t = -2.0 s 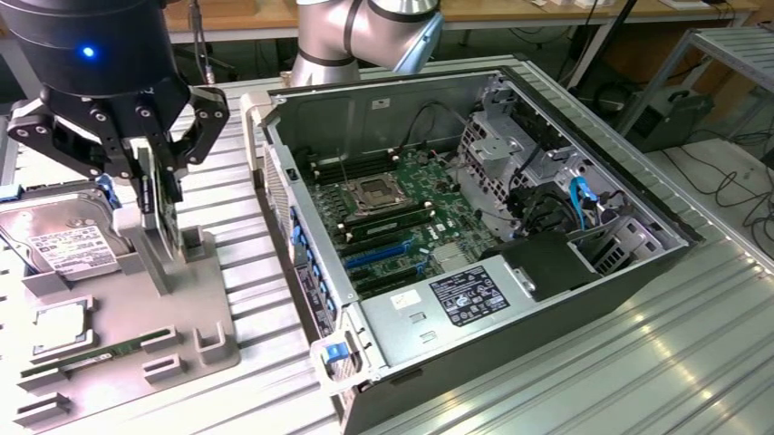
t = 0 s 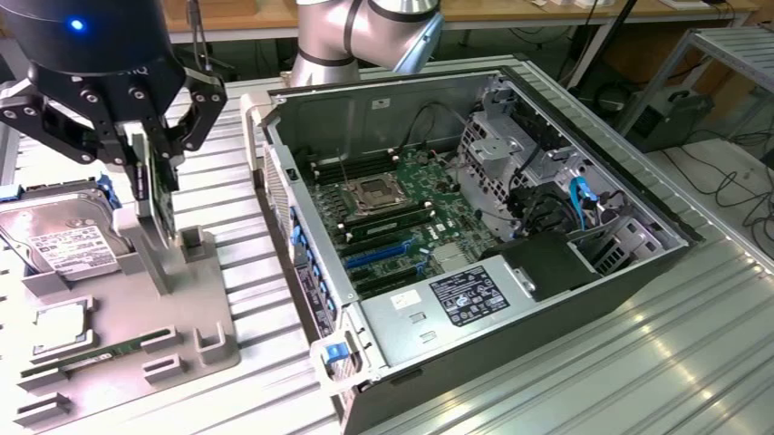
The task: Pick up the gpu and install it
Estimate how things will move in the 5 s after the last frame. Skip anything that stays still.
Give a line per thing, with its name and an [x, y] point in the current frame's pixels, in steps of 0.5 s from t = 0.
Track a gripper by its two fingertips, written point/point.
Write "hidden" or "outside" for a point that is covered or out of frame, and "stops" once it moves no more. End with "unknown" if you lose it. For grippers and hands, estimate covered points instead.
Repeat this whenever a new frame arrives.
graphics card with black fan: [152, 190] [152, 186] [151, 183] [150, 180] [148, 176] [147, 172] [145, 169] [143, 164] [142, 160] [140, 155] [139, 153]
gripper: [170, 186]/[147, 189] [169, 183]/[145, 186] [168, 180]/[144, 184] [167, 177]/[143, 181] [166, 174]/[142, 177] [165, 171]/[140, 175] [164, 168]/[139, 172] [163, 166]/[138, 169] [160, 157]/[134, 160] stops

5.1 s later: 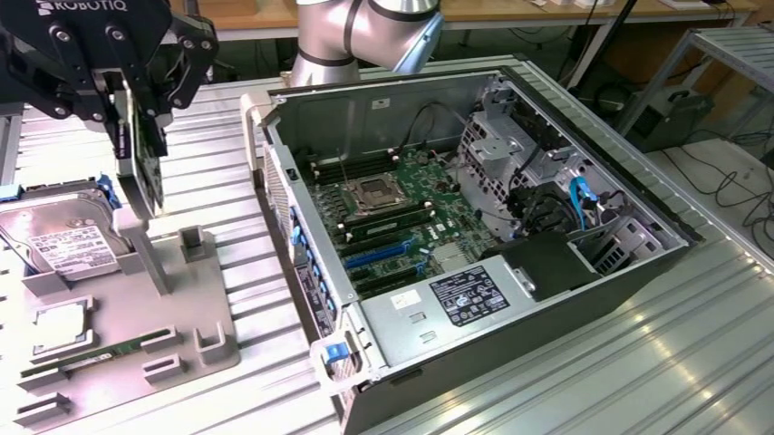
graphics card with black fan: [139, 152] [138, 148] [136, 144] [134, 139] [132, 134] [129, 129] [126, 123] [123, 116] [123, 114] stops
gripper: [158, 151]/[132, 154] [157, 147]/[130, 150] [155, 143]/[128, 146] [154, 139]/[127, 142] [153, 135]/[125, 138] [151, 130]/[123, 133] [149, 124]/[120, 127] [146, 117]/[117, 120] [144, 111]/[114, 113] stops

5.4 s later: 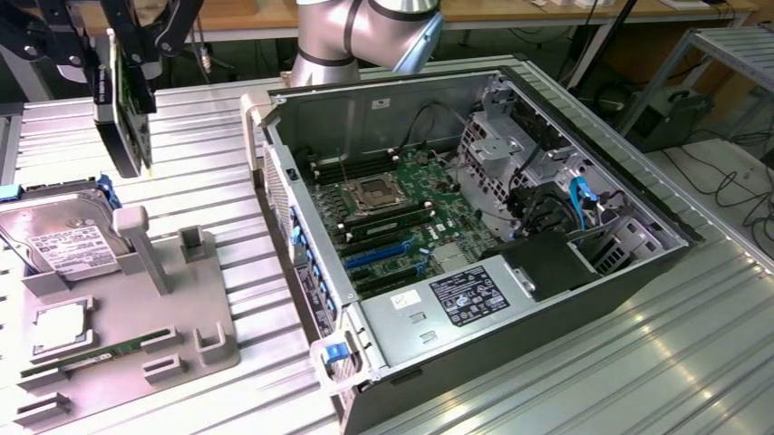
graphics card with black fan: [123, 108] [175, 100] [226, 92] [233, 91] [240, 90] [247, 89] [254, 88] [257, 88] [261, 87] [265, 87] [269, 86]
gripper: [146, 108]/[117, 111] [180, 104]/[152, 106] [230, 98]/[204, 100] [256, 94]/[232, 97] [260, 94]/[235, 97] [262, 94]/[237, 96] [264, 94]/[240, 96] [267, 94]/[243, 96] [270, 93]/[246, 96] [273, 93]/[250, 95] [277, 92]/[253, 95]

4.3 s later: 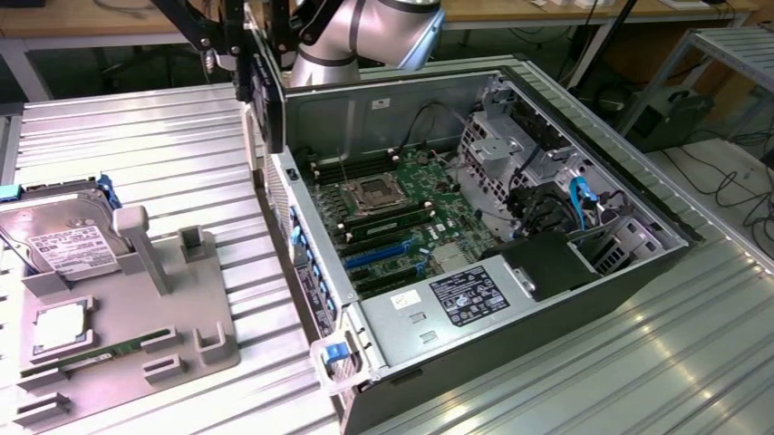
graphics card with black fan: [264, 87] [267, 87] [271, 86] [275, 86] [279, 85] [283, 85] [287, 85] [292, 84] [297, 84] [302, 84] [306, 83]
gripper: [272, 93]/[249, 95] [275, 93]/[252, 95] [279, 92]/[256, 95] [282, 92]/[259, 94] [285, 92]/[262, 94] [289, 91]/[266, 94] [293, 91]/[270, 93] [297, 90]/[274, 93] [300, 90]/[278, 92] [306, 89]/[284, 92] [309, 89]/[287, 91]

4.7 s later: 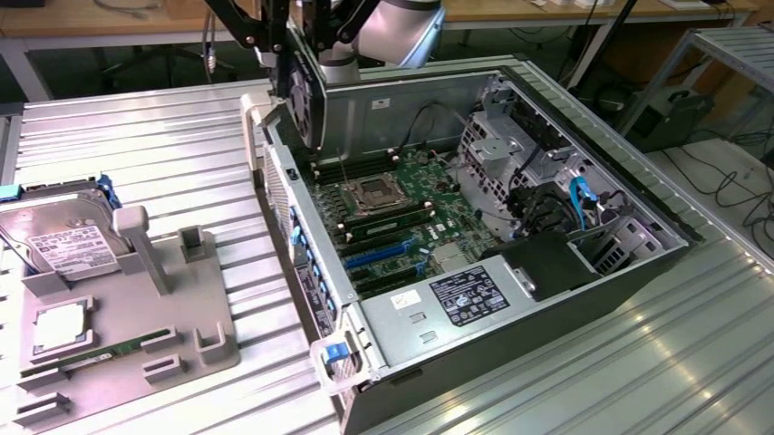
graphics card with black fan: [304, 83] [308, 83] [312, 83] [317, 82] [322, 81] [328, 81] [334, 81] [341, 81] [348, 80] [355, 80] [362, 80]
gripper: [307, 89]/[285, 91] [310, 89]/[288, 91] [315, 88]/[293, 91] [319, 88]/[298, 90] [323, 87]/[302, 90] [327, 87]/[305, 89] [333, 86]/[311, 89] [339, 86]/[318, 88] [346, 85]/[325, 87] [353, 84]/[332, 86] [361, 84]/[340, 86]

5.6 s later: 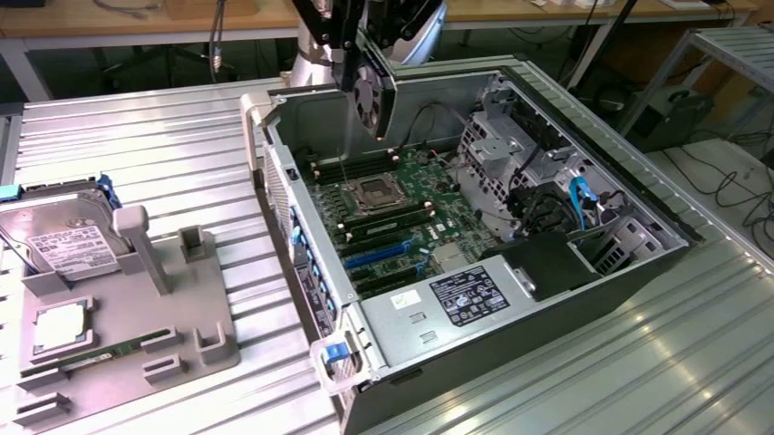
graphics card with black fan: [369, 80] [372, 79] [378, 78] [385, 77] [392, 77] [402, 76] [417, 75] [434, 75] [453, 75] [461, 75] [461, 75]
gripper: [365, 83]/[346, 85] [370, 83]/[350, 85] [374, 83]/[355, 85] [380, 82]/[361, 84] [388, 81]/[369, 83] [397, 82]/[378, 84] [414, 82]/[396, 84] [435, 82]/[418, 84] [453, 81]/[437, 83] stops

